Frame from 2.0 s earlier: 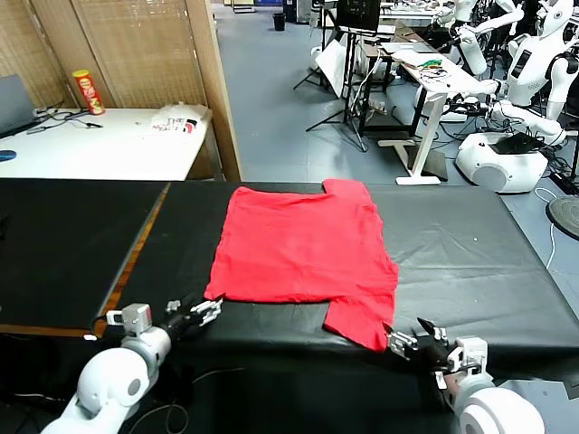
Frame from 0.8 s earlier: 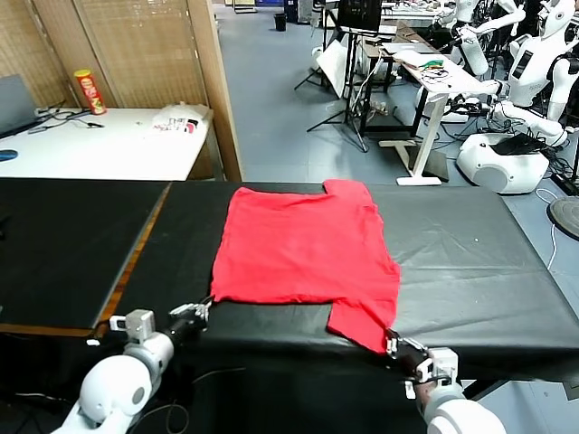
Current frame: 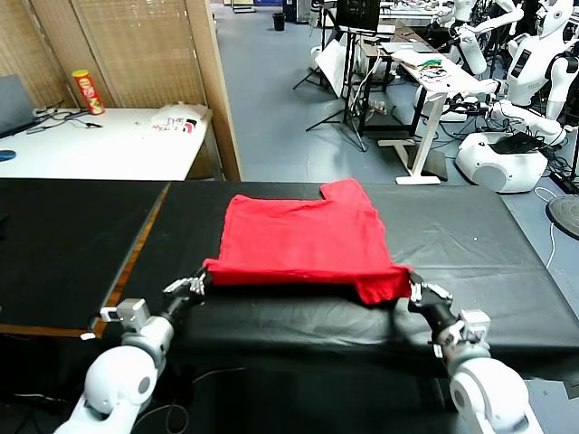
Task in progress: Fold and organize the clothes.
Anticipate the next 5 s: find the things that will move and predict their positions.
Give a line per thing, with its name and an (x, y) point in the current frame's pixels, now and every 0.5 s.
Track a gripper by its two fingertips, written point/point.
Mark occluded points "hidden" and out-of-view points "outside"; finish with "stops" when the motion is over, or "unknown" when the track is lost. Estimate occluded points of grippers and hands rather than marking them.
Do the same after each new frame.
red T-shirt: (308, 243) (304, 239) (303, 239) (304, 239) (303, 243) (301, 265) (303, 274) stops
robot's left gripper: (207, 263)/(210, 263) (210, 252)/(212, 252) (196, 257)/(226, 259) (206, 268)/(225, 269) (205, 276)/(208, 276) (198, 303)/(201, 304) (183, 309)/(213, 317) (179, 247)/(213, 251) (195, 207)/(224, 208) (211, 211)/(238, 210) (225, 216)/(246, 216)
robot's right gripper: (394, 252)/(391, 253) (382, 242)/(371, 244) (398, 268)/(367, 276) (381, 284)/(378, 285) (389, 298)/(386, 299) (395, 326)/(389, 328) (417, 306)/(380, 315) (418, 215)/(383, 221) (391, 201)/(362, 203) (377, 213)/(350, 215) (367, 218)/(354, 218)

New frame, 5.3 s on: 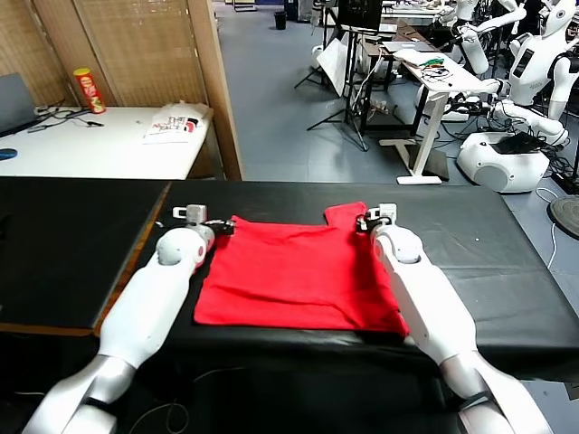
red T-shirt: (304, 275) (300, 273) (297, 275) (297, 284) (297, 290) stops
robot's left gripper: (235, 218)/(238, 218) (226, 212)/(229, 212) (216, 225)/(218, 225) (211, 257)/(213, 257) (210, 274)/(213, 274) (195, 260)/(223, 267) (207, 246)/(236, 248) (214, 250)/(223, 251) (216, 247)/(219, 247) (182, 239)/(213, 241) (186, 266)/(217, 264)
robot's right gripper: (361, 218)/(359, 218) (366, 207)/(363, 207) (374, 229)/(372, 229) (381, 260)/(378, 261) (379, 281)/(374, 283) (405, 253)/(372, 260) (394, 255)/(363, 257) (372, 261)/(369, 261) (376, 261)/(366, 261) (402, 254)/(368, 257) (401, 255)/(366, 258)

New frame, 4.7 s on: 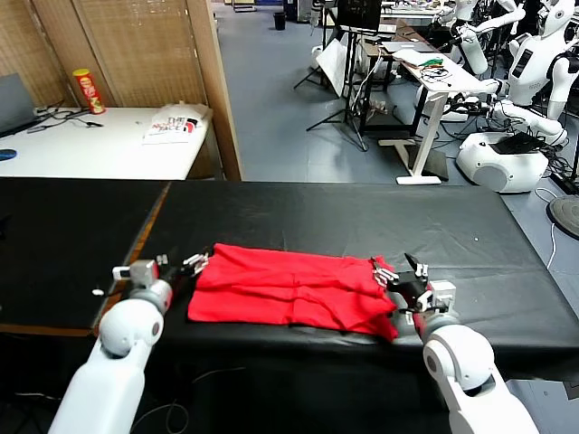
red T-shirt: (294, 289) (294, 289) (291, 289) (270, 287) (233, 280) (261, 280) stops
robot's left gripper: (179, 249)/(210, 248) (194, 275)/(225, 273) (212, 279)/(227, 278) (190, 269)/(193, 269) (160, 263)/(164, 263) (257, 266)/(261, 266) (274, 262)/(277, 262) (282, 260)/(286, 260) (289, 260)/(312, 254) (211, 245)/(242, 240) (192, 269)/(223, 264)
robot's right gripper: (402, 255)/(367, 258) (399, 255)/(365, 259) (396, 254)/(362, 259) (397, 254)/(363, 259) (395, 259)/(360, 263) (410, 264)/(374, 267) (407, 265)/(372, 268) (403, 268)/(368, 270) (381, 266)/(348, 271) (316, 248)/(285, 260) (323, 245)/(294, 261)

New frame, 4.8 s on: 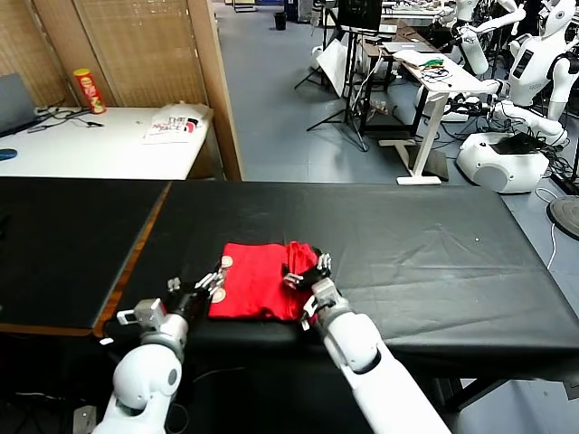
red T-shirt: (265, 281) (265, 281) (257, 278) (248, 274) (203, 266) (153, 259) (178, 267) (203, 275) (226, 280) (239, 277) (253, 273)
robot's left gripper: (192, 265)/(224, 261) (200, 276)/(228, 267) (215, 284)/(235, 271) (228, 276)/(230, 274) (173, 253)/(177, 252) (118, 232)/(123, 233) (216, 257)/(220, 257) (249, 251)/(283, 259) (214, 255)/(252, 261) (189, 267)/(229, 271) (186, 270)/(225, 275)
robot's right gripper: (308, 248)/(279, 264) (338, 244)/(307, 258) (351, 247)/(317, 259) (356, 248)/(322, 260) (374, 250)/(339, 260) (371, 253)/(336, 262) (376, 255)/(341, 264) (345, 272)/(313, 281) (288, 270)/(258, 274) (280, 257)/(277, 258) (336, 242)/(315, 257)

